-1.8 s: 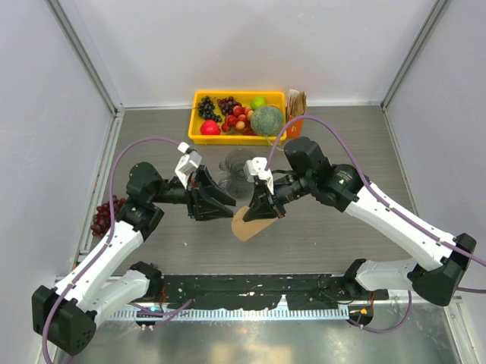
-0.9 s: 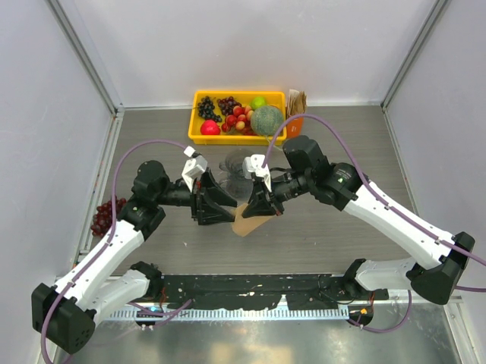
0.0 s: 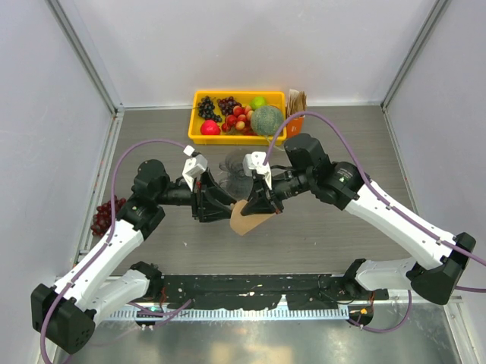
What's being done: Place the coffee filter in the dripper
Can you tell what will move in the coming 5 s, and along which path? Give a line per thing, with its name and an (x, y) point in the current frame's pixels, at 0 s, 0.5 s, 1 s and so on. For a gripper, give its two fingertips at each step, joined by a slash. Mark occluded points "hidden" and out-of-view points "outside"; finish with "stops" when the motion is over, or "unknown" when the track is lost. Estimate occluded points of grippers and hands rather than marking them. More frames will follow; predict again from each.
brown paper coffee filter: (248, 216) (247, 212) (245, 199) (242, 198) (238, 208) (241, 205) (245, 202) (245, 197) (244, 192) (242, 185) (237, 182)
robot's left gripper: (236, 203)/(236, 214) (237, 203)/(236, 215) (238, 202)/(238, 207) (235, 205)/(235, 206) (225, 217)/(225, 217) (222, 213)/(222, 213) (234, 200)/(234, 200) (238, 196)/(238, 199) (227, 174)/(235, 193) (235, 176)/(244, 189) (238, 177)/(244, 181)
robot's right gripper: (242, 213)/(242, 213) (241, 205)/(241, 204) (240, 190)/(240, 190) (251, 209)/(250, 189) (266, 216)/(266, 186) (278, 205)/(278, 173) (267, 209)/(267, 178) (260, 201)/(260, 200) (260, 194)/(260, 194) (257, 192)/(257, 192) (254, 186)/(254, 185)

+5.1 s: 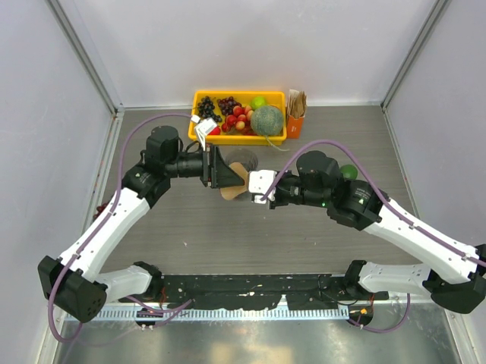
brown paper coffee filter: (235, 181) (236, 176) (226, 151) (230, 146) (231, 145) (237, 148) (242, 150) (256, 171) (262, 201) (257, 221) (256, 227)
robot's left gripper: (240, 178)/(244, 181) (241, 178)/(241, 178) (221, 149)/(221, 149) (219, 135)/(219, 135) (224, 136)/(225, 136) (230, 139)/(230, 139) (232, 140)/(246, 155) (208, 155)/(216, 187) (231, 183)/(229, 214) (237, 186)/(235, 216) (241, 207)/(238, 221)
robot's right gripper: (252, 185)/(252, 185) (254, 197)/(256, 177) (262, 152)/(284, 128) (239, 154)/(259, 126) (240, 143)/(262, 120) (246, 137)/(254, 130) (248, 135)/(248, 135) (268, 156)/(268, 156) (257, 187)/(257, 187) (253, 206)/(253, 205) (251, 212)/(250, 212)

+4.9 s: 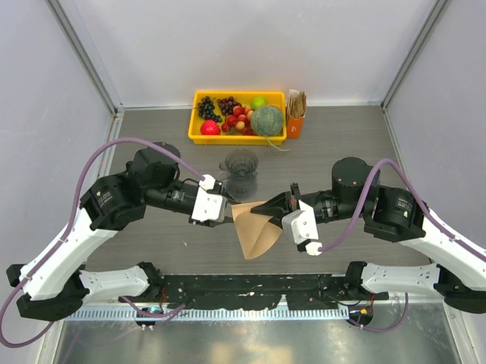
brown paper coffee filter: (256, 229) (253, 209) (247, 177) (240, 137) (236, 119) (234, 120) (232, 119) (234, 124) (236, 128) (239, 132) (240, 133)
robot's left gripper: (241, 207)/(238, 221) (242, 206)/(239, 222) (198, 148)/(219, 169) (209, 113)/(236, 119) (208, 109)/(236, 107) (213, 107)/(234, 105) (217, 109)/(227, 108) (225, 113)/(228, 114) (229, 115)/(229, 116) (226, 116)/(238, 119) (235, 120)/(235, 121)
robot's right gripper: (251, 212)/(251, 212) (248, 204)/(248, 204) (275, 125)/(275, 125) (256, 115)/(256, 114) (245, 111)/(247, 110) (241, 110)/(243, 109) (244, 107)/(246, 107) (240, 117)/(259, 109) (246, 122)/(249, 121) (247, 117)/(248, 117) (250, 115)/(250, 115)

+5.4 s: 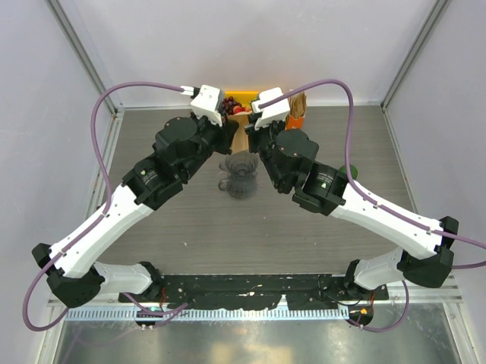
brown paper coffee filter: (240, 133) (266, 133) (276, 204) (265, 225) (265, 224) (263, 225) (262, 225) (261, 224) (256, 201) (256, 188) (259, 183)
robot's left gripper: (235, 122)/(235, 122) (212, 125)/(238, 144) (218, 161)/(220, 199) (239, 197)/(232, 232) (248, 206)/(243, 229) (249, 206)/(243, 234) (250, 211)/(244, 235) (249, 219)/(246, 230) (243, 212)/(243, 215) (244, 194)/(244, 196) (247, 192)/(247, 194)
robot's right gripper: (252, 113)/(253, 113) (270, 117)/(270, 117) (274, 187)/(274, 187) (258, 222)/(258, 221) (256, 223)/(256, 222) (255, 221)/(255, 221) (253, 221)/(253, 221) (252, 221)/(251, 217) (264, 214)/(265, 187) (283, 195)/(294, 151) (246, 203)/(245, 158)

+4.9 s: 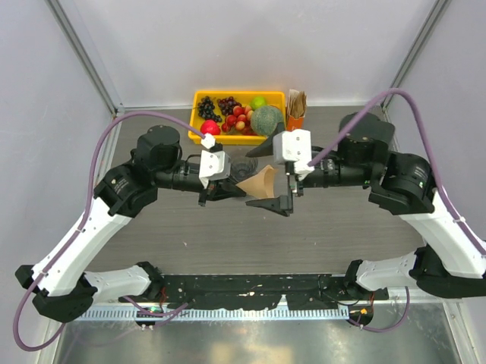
brown paper coffee filter: (259, 183) (256, 186) (256, 192) (256, 195) (254, 172) (255, 161) (252, 161) (251, 164) (248, 161) stops
robot's left gripper: (247, 192)/(247, 193) (246, 192)/(246, 194) (242, 182)/(241, 208) (247, 192)/(247, 194) (243, 179)/(243, 179) (245, 169)/(245, 169) (243, 155)/(243, 175) (249, 158)/(249, 167) (245, 152)/(245, 153) (243, 148)/(243, 149) (241, 153)/(239, 180)
robot's right gripper: (247, 202)/(246, 157) (252, 198)/(251, 178) (253, 186)/(253, 185) (250, 188)/(250, 187) (263, 184)/(270, 144) (255, 179)/(260, 148) (256, 166)/(256, 165) (252, 172)/(252, 172) (256, 181)/(259, 162) (257, 174)/(257, 174) (259, 176)/(259, 175)

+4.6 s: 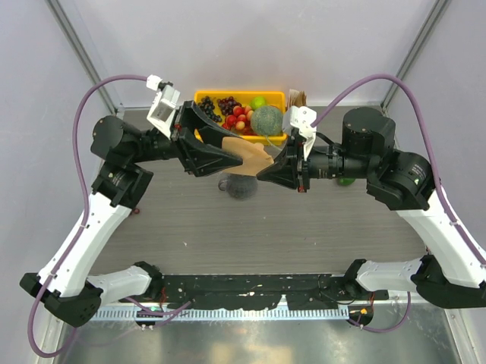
brown paper coffee filter: (246, 157) (247, 157) (248, 156) (247, 158) (248, 154) (246, 156) (245, 162) (247, 172) (246, 182) (244, 186) (245, 186)
robot's left gripper: (244, 141)/(242, 158) (242, 158)/(240, 180) (240, 176)/(239, 177) (242, 167)/(240, 179) (242, 167)/(241, 168) (242, 162)/(241, 170) (238, 156)/(238, 157) (233, 149)/(234, 176) (232, 154)/(234, 170) (234, 163)/(234, 180) (238, 172)/(238, 186)
robot's right gripper: (258, 174)/(258, 174) (259, 176)/(259, 176) (262, 175)/(262, 174) (260, 177)/(260, 176) (258, 185)/(260, 162) (251, 172)/(252, 171) (254, 179)/(254, 178) (261, 185)/(261, 185) (263, 191)/(263, 191) stops

